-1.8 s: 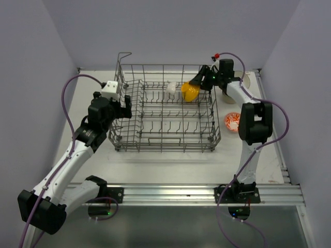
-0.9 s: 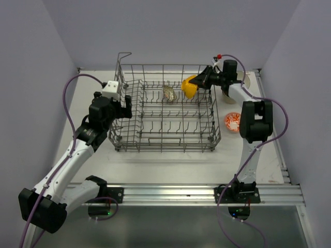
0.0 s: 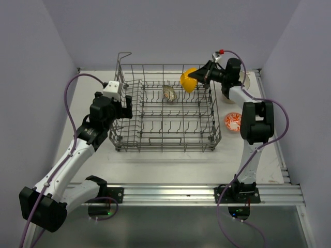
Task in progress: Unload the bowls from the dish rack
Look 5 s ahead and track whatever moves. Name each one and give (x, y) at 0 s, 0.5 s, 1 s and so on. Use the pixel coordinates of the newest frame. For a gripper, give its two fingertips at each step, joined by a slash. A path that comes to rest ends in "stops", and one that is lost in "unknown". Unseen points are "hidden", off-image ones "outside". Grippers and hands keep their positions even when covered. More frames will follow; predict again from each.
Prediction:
yellow bowl: (189, 80) (200, 77) (231, 104) (240, 118) (239, 121) stops
robot's right gripper: (188, 75)/(189, 76) (198, 74)/(199, 74) (223, 94)/(225, 94) (232, 110)/(233, 111) (231, 116)/(232, 116) (229, 117)/(231, 117) (226, 117)/(233, 118) (221, 116)/(232, 118) (224, 92)/(237, 95) (180, 78)/(192, 78) (157, 86)/(167, 85)

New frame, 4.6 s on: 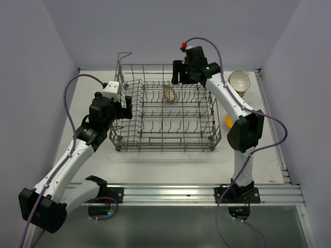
robot's right gripper: (172, 82)/(184, 81) (157, 89)/(166, 88) (158, 92)/(165, 91) (158, 92)/(165, 91) (156, 91)/(165, 91) (159, 89)/(166, 90) (159, 83)/(167, 84) (163, 83)/(168, 84) (161, 89)/(167, 90) (162, 90)/(164, 90) (163, 91)/(163, 91)

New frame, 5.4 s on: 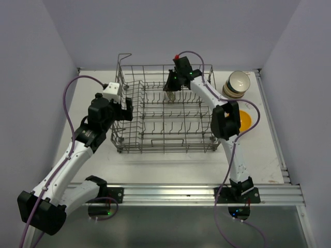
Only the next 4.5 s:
small white patterned bowl: (170, 94) (169, 85) (179, 72) (221, 83) (234, 104) (240, 119) (239, 120) stops
robot's right gripper: (164, 90)/(164, 90) (166, 80)/(166, 81) (172, 63)/(172, 64) (215, 78)/(216, 78) (234, 111)/(234, 111) (233, 113)/(233, 113) (232, 114)/(233, 114) (228, 114)/(233, 115) (222, 109)/(238, 114) (215, 91)/(233, 95)

